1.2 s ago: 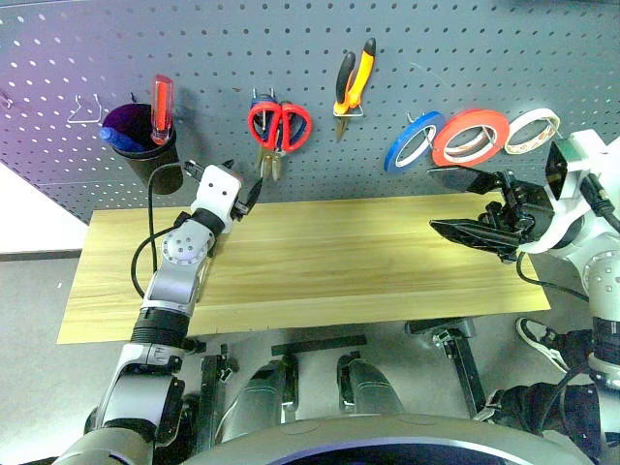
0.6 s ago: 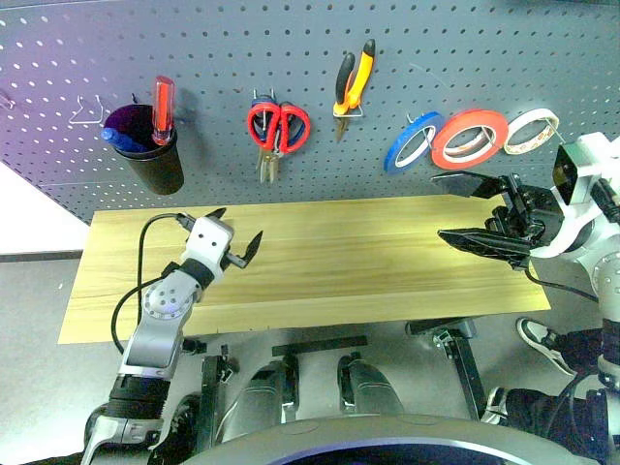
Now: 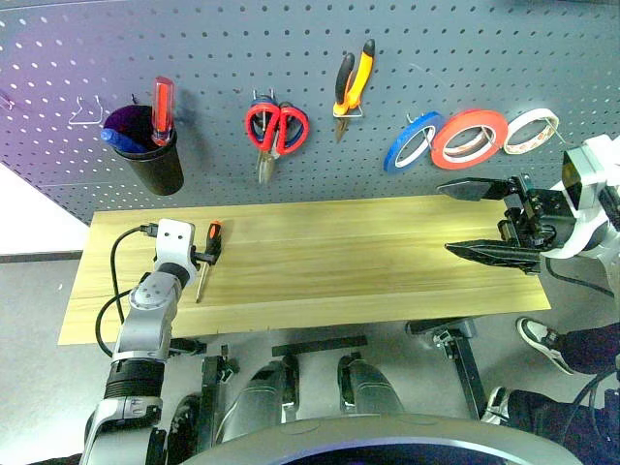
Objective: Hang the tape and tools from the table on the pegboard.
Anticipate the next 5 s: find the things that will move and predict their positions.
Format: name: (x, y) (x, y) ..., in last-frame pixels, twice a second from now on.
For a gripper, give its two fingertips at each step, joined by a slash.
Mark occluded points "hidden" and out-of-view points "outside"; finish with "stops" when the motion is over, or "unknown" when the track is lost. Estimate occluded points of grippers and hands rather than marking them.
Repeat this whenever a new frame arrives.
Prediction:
orange and black screwdriver: (209, 255) (209, 255) (209, 255) (209, 255) (210, 254) (213, 253) (215, 252) (232, 235) (226, 126) (194, 76) (163, 51)
left gripper: (175, 233)/(219, 236) (180, 239)/(222, 241) (187, 246)/(224, 249) (189, 248)/(224, 251) (193, 245)/(223, 248) (204, 242)/(223, 244) (215, 239)/(222, 241) (232, 226)/(242, 229) (219, 122)/(236, 129) (185, 73)/(205, 79) (152, 44)/(174, 50)

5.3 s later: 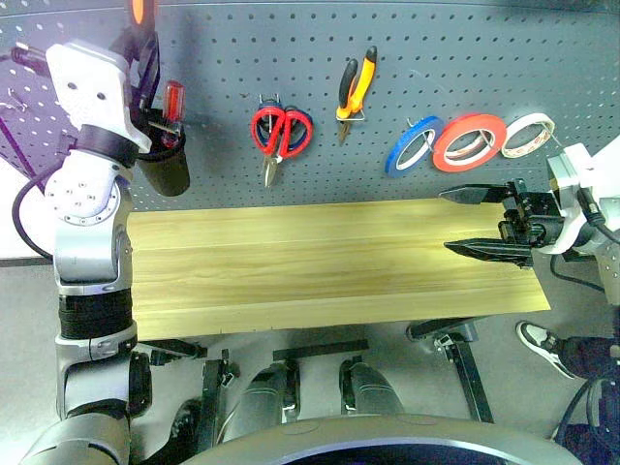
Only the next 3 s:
orange and black screwdriver: (144, 37) (136, 67) (144, 88) (155, 106) (166, 124) stops
left gripper: (132, 26)/(155, 32) (123, 65)/(146, 71) (110, 73)/(147, 78) (93, 72)/(148, 78) (77, 72)/(150, 78) (168, 119)/(224, 135) (277, 181)/(312, 207)
right gripper: (438, 195)/(443, 244) (453, 182)/(462, 230) (459, 175)/(470, 224) (463, 171)/(473, 221) (467, 167)/(477, 219) (454, 170)/(459, 221) (436, 175)/(438, 225)

